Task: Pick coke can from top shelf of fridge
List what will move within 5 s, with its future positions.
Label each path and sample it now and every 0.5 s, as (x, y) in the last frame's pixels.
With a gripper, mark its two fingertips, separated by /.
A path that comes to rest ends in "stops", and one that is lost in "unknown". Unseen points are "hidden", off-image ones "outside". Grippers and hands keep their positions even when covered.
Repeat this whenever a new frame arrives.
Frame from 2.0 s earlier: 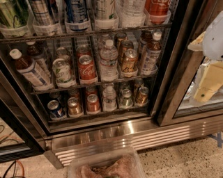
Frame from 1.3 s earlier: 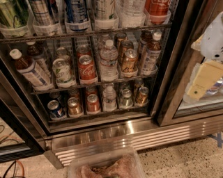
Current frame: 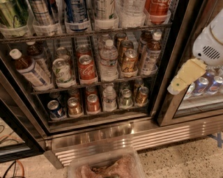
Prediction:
robot gripper: (170, 92)/(177, 82) (163, 84)/(169, 76) (156, 75)/(162, 69) (147, 67)/(153, 63) (136, 57)/(143, 56) (136, 48)/(142, 49) (138, 41)/(143, 42) (142, 34)/(147, 36) (145, 27)/(150, 30) (147, 23)/(152, 25) (149, 21)/(155, 23)

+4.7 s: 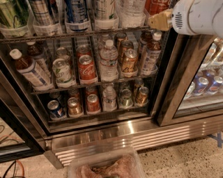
robot gripper: (148, 22)/(153, 24) (150, 20)/(156, 22) (150, 17)/(159, 19) (150, 13)/(161, 16) (150, 10)/(162, 14) (149, 9)/(162, 12) (148, 8)/(162, 11) stops

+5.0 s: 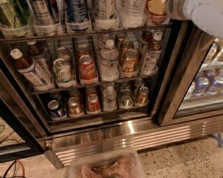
red coke can: (158, 7) (158, 7) (158, 7) (158, 6) (158, 5) (158, 4) (158, 3) (160, 2) (163, 0) (168, 0) (169, 1)
robot gripper: (147, 7)/(160, 11) (147, 7)/(160, 10) (147, 6)/(159, 10) (147, 6)/(159, 9) (147, 5)/(159, 8) (146, 3)/(159, 7) (146, 2)/(159, 5) (147, 1)/(160, 4) outside (155, 0)/(169, 1) (156, 2)/(169, 3)

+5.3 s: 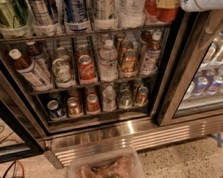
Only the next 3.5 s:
red coke can: (169, 2) (167, 7) (166, 10) (167, 16) (165, 21) (163, 33) (155, 61) (155, 63)
robot gripper: (156, 3)/(169, 4) (155, 9)/(167, 9) (153, 11)/(166, 11) (154, 17)/(166, 16) (152, 21)/(165, 19) (150, 33)/(163, 31) (143, 59)/(156, 58) (142, 62)/(155, 60)

